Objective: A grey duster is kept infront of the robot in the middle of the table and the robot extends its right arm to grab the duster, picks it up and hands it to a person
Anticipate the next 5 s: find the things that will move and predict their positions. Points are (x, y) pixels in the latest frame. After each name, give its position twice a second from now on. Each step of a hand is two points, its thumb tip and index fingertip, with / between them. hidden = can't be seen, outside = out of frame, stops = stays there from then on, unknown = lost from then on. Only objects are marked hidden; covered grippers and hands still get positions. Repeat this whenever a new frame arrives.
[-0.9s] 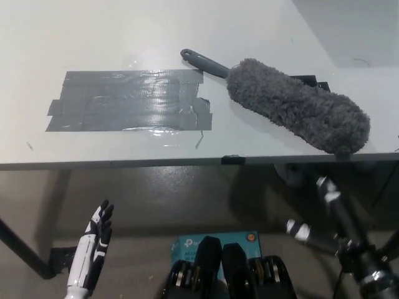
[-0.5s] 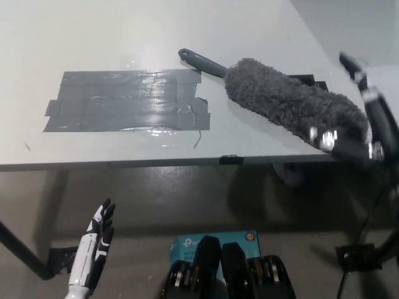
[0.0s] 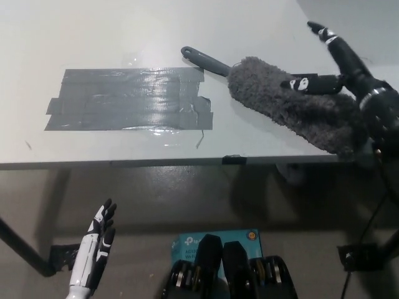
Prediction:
grey fluffy duster: (286, 101) (286, 101) (286, 101) (284, 95) (283, 92) (276, 95) (259, 108) (250, 130) (256, 159) (263, 156) (267, 149)
left robot hand: (112, 229)/(110, 199) (112, 228)/(110, 199) (112, 226)/(110, 196) (111, 223)/(109, 194) (111, 220)/(109, 191) (112, 218)/(110, 188) (112, 218)/(110, 188) (113, 219)/(110, 191) (115, 221)/(111, 192) (119, 220)/(110, 191) (124, 219)/(111, 190)
right robot hand: (282, 84)/(309, 24) (285, 116)/(293, 75) (279, 125)/(298, 85) (289, 111)/(295, 80) (287, 111)/(295, 80) (276, 113)/(291, 86) (257, 124)/(279, 107) (247, 145)/(269, 134) (251, 169)/(269, 161) (259, 165)/(277, 159) (263, 153)/(279, 151)

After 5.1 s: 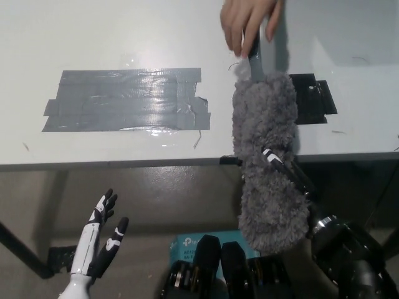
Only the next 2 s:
grey fluffy duster: (267, 147) (257, 144) (248, 90) hidden hidden
left robot hand: (125, 219)/(111, 190) (128, 210)/(108, 179) stops
right robot hand: (263, 151)/(279, 149) (253, 145)/(268, 146) (276, 136)/(234, 125) (287, 168)/(256, 142) (297, 206)/(279, 165)
human hand: (269, 39)/(244, 56) (253, 64)/(236, 73) (247, 15)/(232, 31) outside outside

